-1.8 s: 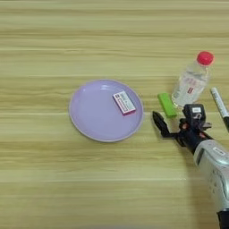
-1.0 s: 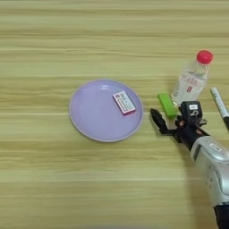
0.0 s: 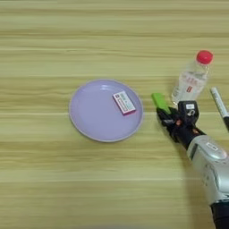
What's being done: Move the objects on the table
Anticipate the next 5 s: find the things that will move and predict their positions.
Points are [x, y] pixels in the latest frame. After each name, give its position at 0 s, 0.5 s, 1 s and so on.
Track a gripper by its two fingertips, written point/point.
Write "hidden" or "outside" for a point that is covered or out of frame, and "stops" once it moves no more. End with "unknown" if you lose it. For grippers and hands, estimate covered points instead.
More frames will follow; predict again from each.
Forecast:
green rectangular block: [161, 104] [158, 101] [152, 94] [135, 87] [108, 99] [99, 109] [98, 111] [102, 111] [116, 111] [121, 114] [122, 115]
purple plate: [106, 111] [106, 111] [106, 111] [106, 111] [106, 110] [107, 110] [106, 111] [110, 111] [124, 110] [129, 112] [130, 112]
small white and red box: [125, 103] [125, 103] [125, 103] [125, 103] [124, 102] [123, 102] [121, 101] [124, 97] [138, 93] [141, 94] [142, 94]
black robot gripper: [157, 108]/[169, 107] [155, 105]/[166, 104] [148, 98]/[159, 96] [132, 92]/[143, 89] [105, 105]/[116, 100] [95, 115]/[106, 109] [94, 116]/[110, 107] [95, 115]/[118, 103] [108, 112]/[133, 99] [109, 106]/[135, 93] [115, 84]/[144, 72]

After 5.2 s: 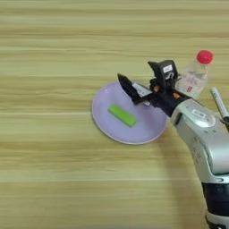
clear bottle with red cap: [191, 80] [191, 80] [191, 80] [191, 80] [191, 80] [191, 81] [192, 78] [198, 76] hidden hidden hidden
black robot gripper: [118, 74]/[148, 62] [152, 33]/[193, 25] [175, 32]/[218, 28] [181, 45]/[221, 45] [179, 59]/[215, 60] [175, 68]/[207, 70] [175, 75]/[203, 77] [181, 76]/[208, 77] outside outside outside

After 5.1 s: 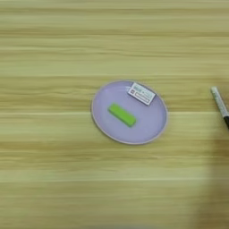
white marker with black cap: [222, 109] [221, 109] [218, 109] [218, 109] [218, 109] [216, 109] [214, 111] [212, 120] [205, 126] [200, 127] [195, 118]
black robot gripper: outside [227, 90]/[227, 92] [227, 86]/[227, 89] [223, 86]/[227, 89] [216, 86]/[227, 88] [211, 94]/[227, 96] [207, 101]/[227, 101] [196, 109]/[227, 107] [184, 116]/[218, 113] [174, 115]/[209, 112] [170, 107]/[204, 103]

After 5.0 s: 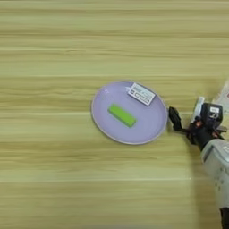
green rectangular block: [122, 115] [117, 113] [116, 113] [116, 113] [116, 113] [116, 113] [117, 113] [118, 111] [120, 110] [121, 108] [121, 108]
purple plate: [130, 112] [125, 111] [124, 111] [123, 111] [123, 111] [124, 111] [124, 111] [126, 109] [128, 108] stops
small white and red box: [142, 94] [137, 93] [137, 93] [137, 93] [137, 93] [137, 93] [137, 93] [139, 92] [142, 92] [143, 91] [144, 88]
white marker with black cap: [195, 118] [187, 111] stops
black robot gripper: [170, 107]/[204, 103] [163, 102]/[196, 97] [157, 93]/[189, 85] [151, 84]/[183, 73] [130, 94]/[157, 76] [128, 98]/[152, 78] [130, 99]/[153, 79] [133, 98]/[152, 81] [135, 97]/[150, 83] [137, 96]/[149, 85] [138, 92]/[150, 81]

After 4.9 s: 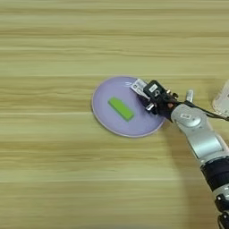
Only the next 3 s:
small white and red box: [143, 91] [146, 77] [169, 75] [172, 81] [169, 85] [168, 86] [167, 87]
black robot gripper: [137, 95]/[149, 84] [140, 81]/[152, 70] [162, 77]/[175, 71] [165, 83]/[178, 76] [163, 87]/[176, 80] [161, 88]/[174, 80] [159, 89]/[172, 81]

